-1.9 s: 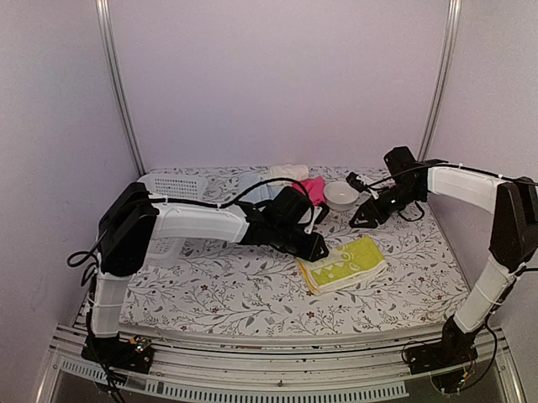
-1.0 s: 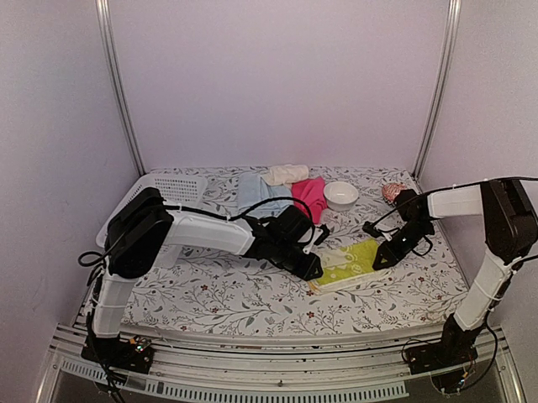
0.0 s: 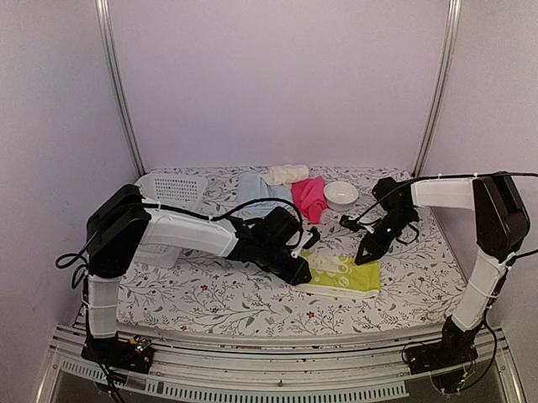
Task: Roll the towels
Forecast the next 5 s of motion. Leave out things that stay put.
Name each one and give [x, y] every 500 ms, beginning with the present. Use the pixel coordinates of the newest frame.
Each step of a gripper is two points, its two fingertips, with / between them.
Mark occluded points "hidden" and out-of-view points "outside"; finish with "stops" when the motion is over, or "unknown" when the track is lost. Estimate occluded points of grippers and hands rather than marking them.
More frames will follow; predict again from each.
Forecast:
green patterned towel: [338, 275] [322, 268] [305, 260] [302, 259] [302, 259] [307, 261] [313, 264] [316, 264] [316, 265] [314, 272] [314, 272]
robot's left gripper: [305, 277]/[310, 280] [279, 253]/[283, 254] [282, 237]/[288, 240] [319, 283]/[319, 283] [317, 284]/[317, 284] [316, 299]/[316, 299] [302, 300]/[302, 300] [291, 274]/[294, 276] [280, 252]/[283, 253] [270, 253]/[274, 255] [308, 291]/[308, 292]
robot's right gripper: [357, 262]/[359, 258] [343, 279]/[345, 275] [343, 252]/[345, 249] [350, 251]/[352, 248] [349, 250]/[352, 247] [335, 269]/[336, 267] [347, 286]/[348, 284] [347, 271]/[349, 267] [336, 297]/[337, 294] [341, 295]/[342, 290] [325, 248]/[326, 247]

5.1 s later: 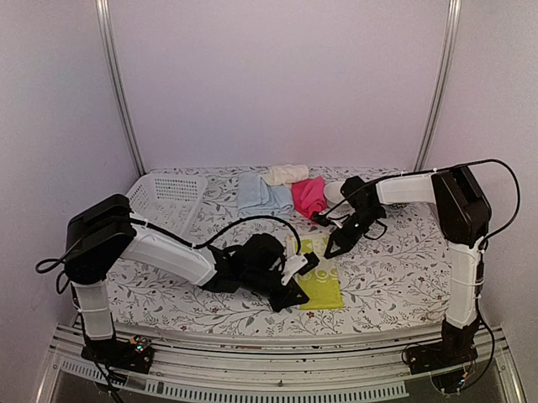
robot's left gripper: [308, 300]/[308, 301] [305, 307]/[306, 309] [295, 231]/[313, 254] [243, 216]/[272, 237] [243, 218]/[271, 235] [263, 250]/[280, 267] [267, 254]/[283, 271] [265, 259]/[280, 276] [263, 269]/[277, 286] [291, 296]/[296, 312] [316, 294]/[319, 311]
robot's right gripper: [326, 257]/[327, 256] [324, 256]/[326, 255] [343, 198]/[350, 187] [349, 242]/[352, 219] [339, 305]/[336, 288] [336, 316]/[333, 303] [333, 314]/[332, 303] [331, 310]/[330, 299] [330, 305]/[329, 300] stops

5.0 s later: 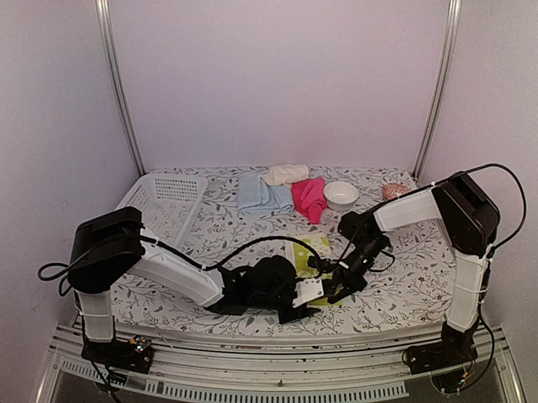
green patterned towel: [313, 270] [313, 270] [313, 270] [312, 267] [312, 267] [313, 268] [313, 269] [317, 279] stops
robot's left gripper: [316, 294]/[319, 311] [317, 300]/[318, 308] [314, 303]/[315, 303] [315, 296]/[315, 296] [311, 295]/[311, 295] [312, 295]/[312, 295] [309, 292]/[313, 291] [293, 288]/[298, 301] [318, 299]/[320, 313] [314, 303]/[314, 314] [314, 312]/[314, 313]
robot's right gripper: [330, 302]/[330, 301] [330, 301]/[330, 301] [333, 299]/[331, 293] [345, 293]/[343, 283] [327, 302]/[325, 291] [323, 301]/[321, 292] [322, 298]/[321, 296] [330, 308]/[330, 308] stops

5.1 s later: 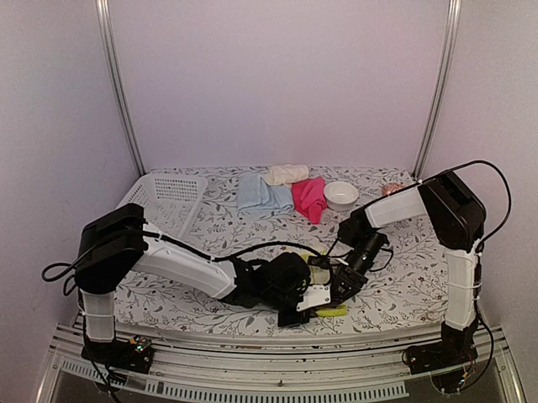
green patterned towel: [318, 282] [317, 284] [304, 285] [299, 283] [294, 282] [293, 281] [295, 291] stops
robot's left gripper: [315, 314]/[315, 315] [314, 312]/[314, 312] [302, 311]/[303, 312] [297, 307]/[297, 307] [293, 303]/[294, 303] [292, 302]/[293, 302] [284, 291]/[290, 293] [255, 272]/[262, 278] [287, 308]/[291, 323] [298, 313]/[300, 327] [297, 316]/[297, 318]
robot's right gripper: [333, 305]/[331, 303] [334, 273]/[335, 270] [319, 273]/[319, 272] [337, 254]/[338, 250] [325, 300]/[322, 289] [309, 307]/[306, 295] [308, 314]/[308, 312] [309, 317]/[309, 316] stops

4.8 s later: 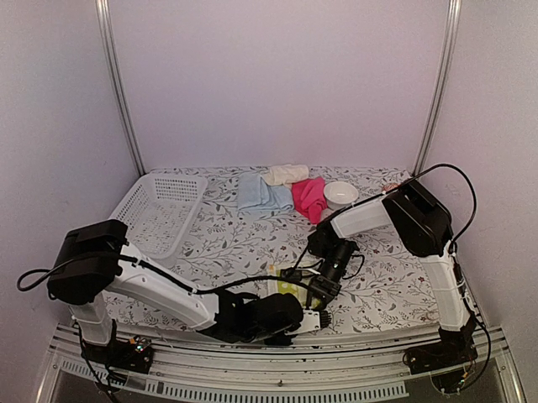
robot's left gripper: [297, 314]/[298, 322] [297, 316]/[298, 318] [304, 306]/[304, 307] [302, 303]/[302, 303] [301, 302]/[302, 302] [293, 299]/[297, 302] [262, 290]/[268, 298] [290, 299]/[294, 314] [297, 300]/[300, 315] [298, 307]/[299, 311] [305, 316]/[306, 320]
robot's right gripper: [309, 317]/[309, 317] [311, 299]/[309, 297] [340, 250]/[338, 244] [331, 297]/[328, 285] [315, 309]/[311, 296] [308, 306]/[307, 303] [309, 310]/[308, 308] [309, 307]/[309, 307] [309, 307]/[309, 307] [310, 307]/[310, 307] [327, 260]/[326, 256]

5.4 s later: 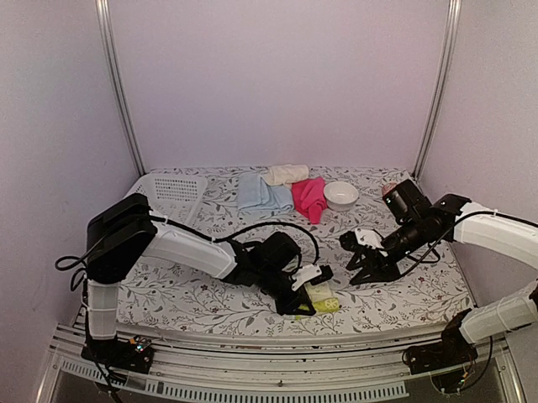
green patterned towel: [310, 296] [309, 297] [304, 299] [298, 302] [298, 303] [297, 303] [297, 302] [301, 302] [308, 301] [313, 300] [314, 299]
robot's left gripper: [312, 311]/[313, 313] [311, 311]/[312, 312] [309, 309]/[312, 315] [268, 302]/[276, 314] [283, 308]/[287, 327] [295, 314]/[296, 326] [296, 316]/[296, 324] [297, 318]/[297, 324] [303, 314]/[304, 318] [315, 311]/[316, 314] [314, 311]/[316, 313]
robot's right gripper: [350, 282]/[347, 268] [328, 310]/[322, 291] [320, 311]/[318, 307] [311, 322]/[310, 318] [310, 320]/[309, 319] [309, 321]/[309, 320] [315, 307]/[312, 304] [313, 301]/[314, 299] [319, 262]/[318, 255] [343, 285]/[341, 272] [330, 318]/[324, 300]

